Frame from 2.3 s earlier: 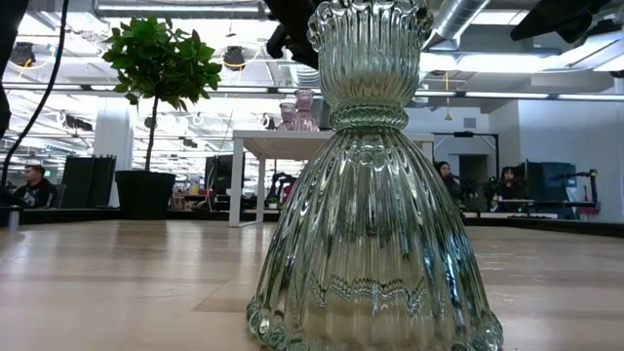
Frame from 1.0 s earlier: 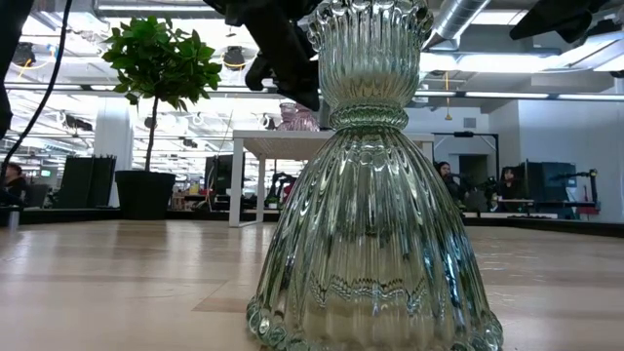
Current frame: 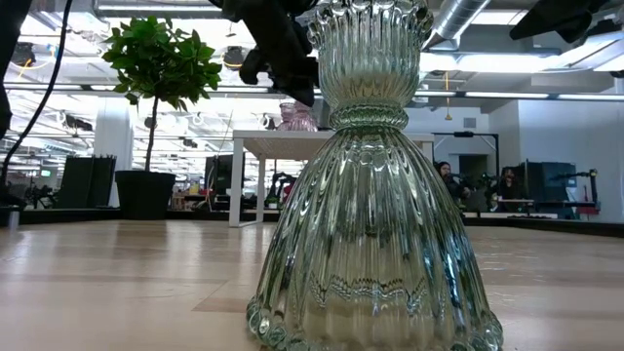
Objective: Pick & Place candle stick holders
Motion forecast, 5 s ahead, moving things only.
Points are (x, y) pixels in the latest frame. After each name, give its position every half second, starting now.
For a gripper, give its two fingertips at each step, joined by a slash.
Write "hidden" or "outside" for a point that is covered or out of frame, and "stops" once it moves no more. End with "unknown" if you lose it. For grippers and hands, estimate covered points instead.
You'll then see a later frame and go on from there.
robot's left gripper: (313, 97)/(313, 97) (320, 81)/(320, 81) (279, 8)/(279, 8) outside outside outside outside stops
robot's right gripper: (512, 37)/(512, 37) (511, 35)/(511, 35) (472, 40)/(472, 40) (392, 68)/(392, 68) (367, 116)/(367, 116) (358, 120)/(358, 120) (367, 129)/(367, 129) (367, 130)/(367, 130) (355, 131)/(355, 131) (350, 117)/(350, 117) (376, 107)/(376, 107)

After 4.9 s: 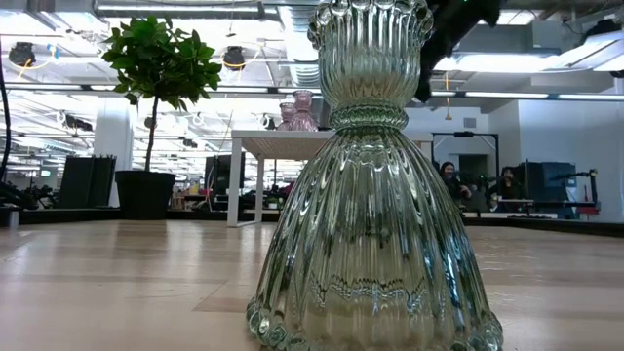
green ribbed glass candlestick holder: (372, 190) (372, 190) (372, 190) (372, 190) (372, 190) (372, 190) (372, 190) (372, 190) (372, 190) (415, 192) (485, 196)
robot's left gripper: outside outside outside outside outside outside (242, 44)/(242, 43) (281, 63)/(281, 63) (266, 43)/(266, 43) (376, 27)/(376, 27) (488, 83)/(488, 83)
robot's right gripper: (367, 112)/(367, 112) (400, 59)/(400, 59) (421, 29)/(421, 29) (384, 6)/(384, 6) outside outside outside outside outside (377, 4)/(377, 4) (385, 4)/(385, 4)

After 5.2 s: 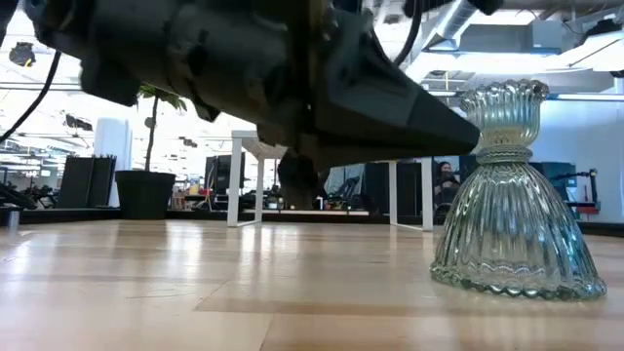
green ribbed glass candlestick holder: (513, 198) (516, 198) (519, 199) (520, 199) (520, 199) (520, 199) (510, 185) (454, 113) (399, 41) (402, 77) (398, 107)
robot's left gripper: (483, 103)/(483, 103) (470, 89)/(470, 89) (303, 56)/(303, 56) (263, 38)/(263, 37) (262, 41)/(262, 41) (260, 38)/(260, 38) (258, 35)/(258, 35) (257, 36)/(257, 36) (250, 30)/(249, 30) (259, 38)/(258, 38) (273, 49)/(273, 49)
robot's right gripper: (408, 13)/(408, 13) (490, 8)/(490, 8) (495, 44)/(495, 44) (507, 61)/(508, 80) (507, 68)/(509, 112) (503, 102)/(505, 131) (518, 142)/(517, 148) (491, 73)/(491, 76) (410, 19)/(411, 21) (407, 62)/(408, 63) (401, 96)/(402, 97)

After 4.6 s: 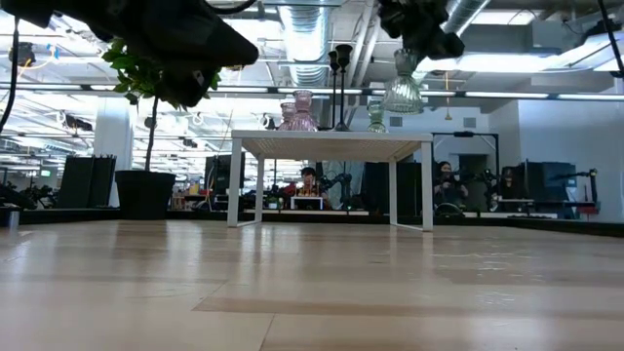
green ribbed glass candlestick holder: (403, 84) (398, 108) (395, 109) (393, 110) stops
robot's left gripper: (263, 42)/(263, 42) (274, 50)/(274, 50) (279, 58)/(279, 58) (279, 59)/(279, 58) (279, 59)/(279, 59) (279, 59)/(279, 59) (278, 58)/(278, 58) (252, 30)/(252, 30) outside outside outside
robot's right gripper: (407, 70)/(408, 71) (400, 98)/(401, 99) (396, 94)/(397, 95) (398, 95)/(399, 95) (393, 100)/(394, 101) (389, 101)/(395, 106) (384, 63)/(388, 68) outside outside outside outside

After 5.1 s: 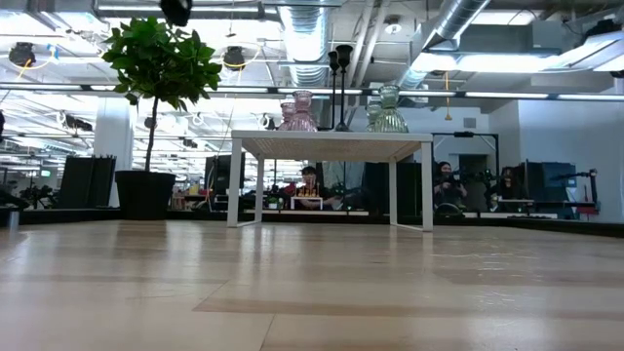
robot's left gripper: outside outside outside outside outside outside outside outside (160, 46)/(160, 46) (161, 88)/(161, 88) (162, 88)/(161, 87)
robot's right gripper: outside outside (474, 21)/(474, 21) (501, 17)/(501, 17) (493, 66)/(493, 66) (498, 80)/(498, 80) stops

